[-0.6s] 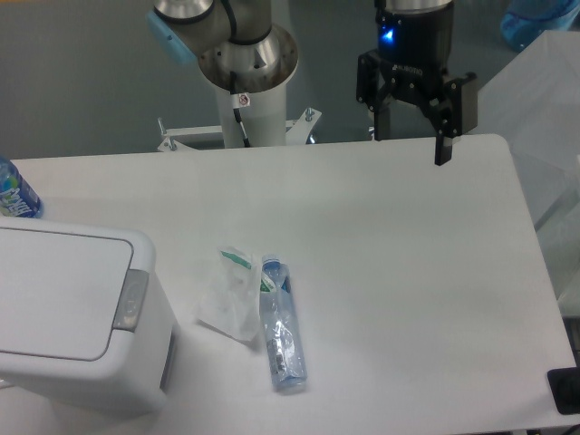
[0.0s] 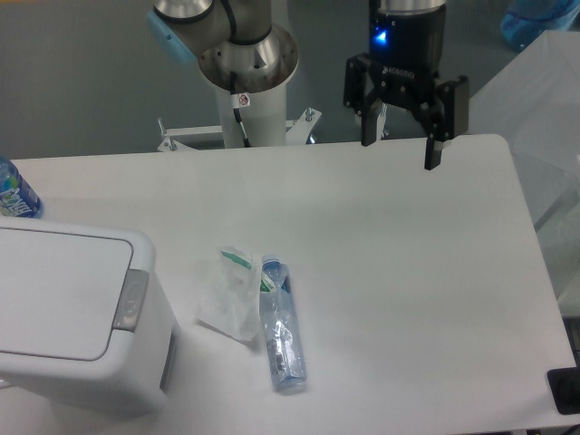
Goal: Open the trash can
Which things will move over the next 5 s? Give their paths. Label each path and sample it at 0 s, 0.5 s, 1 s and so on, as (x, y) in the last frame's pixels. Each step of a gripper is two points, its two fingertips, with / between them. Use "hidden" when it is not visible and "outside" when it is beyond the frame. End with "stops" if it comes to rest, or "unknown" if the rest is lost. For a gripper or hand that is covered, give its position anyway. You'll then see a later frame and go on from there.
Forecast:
gripper: (435, 163)/(376, 141) (412, 192)/(341, 173) (341, 241)/(263, 228) (266, 283)/(190, 269) (231, 309)/(156, 295) (221, 319)/(146, 306) (213, 322)/(139, 309) (212, 324)/(138, 311) (207, 328)/(134, 315) (208, 329)/(136, 316) (206, 329)/(131, 315)

